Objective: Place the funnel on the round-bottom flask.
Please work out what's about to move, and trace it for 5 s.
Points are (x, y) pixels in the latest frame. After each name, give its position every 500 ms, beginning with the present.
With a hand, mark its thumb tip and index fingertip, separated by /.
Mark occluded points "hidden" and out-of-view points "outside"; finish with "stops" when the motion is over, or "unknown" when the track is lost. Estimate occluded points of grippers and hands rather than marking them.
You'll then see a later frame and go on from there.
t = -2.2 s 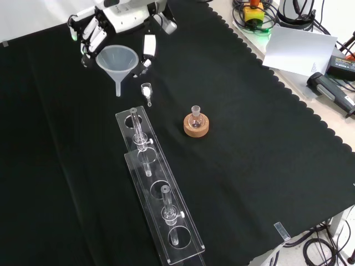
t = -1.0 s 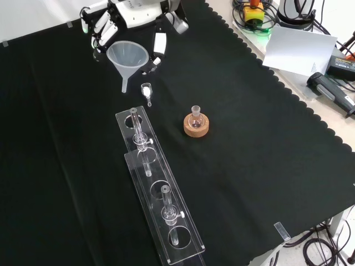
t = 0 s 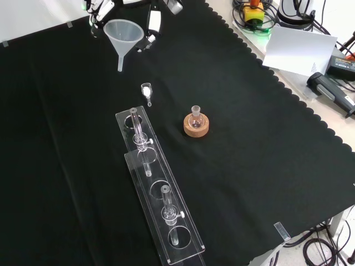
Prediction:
translucent plastic funnel: (123, 39) (126, 36) (135, 38) (126, 33) (126, 33) (129, 34) (141, 35) (156, 36) (168, 37) (180, 42) (189, 51)
white and black robot hand: (138, 50)/(95, 35) (142, 47)/(99, 33) (150, 50)/(106, 36) (141, 44)/(99, 29) (141, 44)/(100, 30) (144, 44)/(103, 31) (156, 45)/(116, 33) (171, 45)/(132, 35) (182, 46)/(144, 36) (193, 51)/(156, 42) (203, 60)/(167, 51)

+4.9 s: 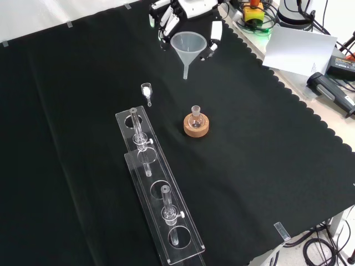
translucent plastic funnel: (188, 49) (195, 58) (198, 67) (194, 70) (190, 70) (186, 66) (187, 68) (189, 72) (192, 77) stops
white and black robot hand: (201, 58)/(165, 49) (209, 67)/(173, 59) (211, 76)/(176, 69) (207, 79)/(173, 72) (202, 80)/(169, 72) (199, 77)/(165, 67) (199, 79)/(166, 69) (200, 83)/(168, 73) (204, 88)/(172, 79) (205, 89)/(172, 80) (204, 91)/(173, 80)

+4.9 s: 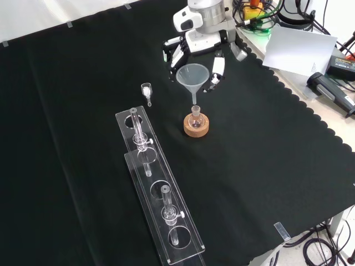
translucent plastic funnel: (192, 79) (193, 80) (191, 81) (191, 82) (191, 85) (189, 85) (189, 85) (190, 85) (191, 87) (191, 89) (191, 92)
white and black robot hand: (204, 90)/(173, 80) (204, 91)/(173, 81) (202, 92)/(171, 81) (202, 93)/(172, 83) (202, 96)/(171, 86) (200, 97)/(170, 87) (200, 96)/(170, 86) (201, 97)/(170, 87) (201, 98)/(171, 89) (202, 100)/(172, 91) (202, 103)/(172, 94)

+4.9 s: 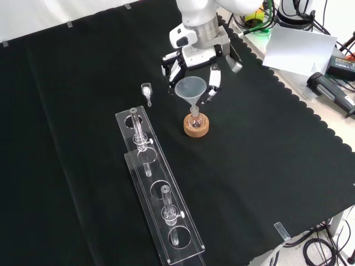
white and black robot hand: (202, 103)/(172, 93) (202, 104)/(172, 95) (203, 105)/(173, 96) (203, 105)/(173, 97) (204, 106)/(173, 97) (204, 106)/(172, 97) (205, 106)/(171, 97) (206, 106)/(169, 96) (208, 106)/(166, 95) (211, 108)/(161, 92) (212, 107)/(159, 92)

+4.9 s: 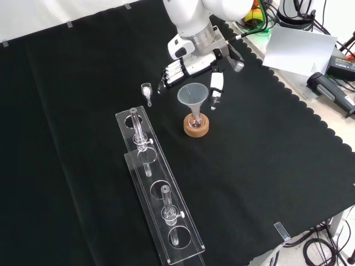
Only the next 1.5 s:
white and black robot hand: (212, 108)/(160, 93) (212, 105)/(157, 90) (212, 89)/(155, 70) (211, 74)/(153, 49)

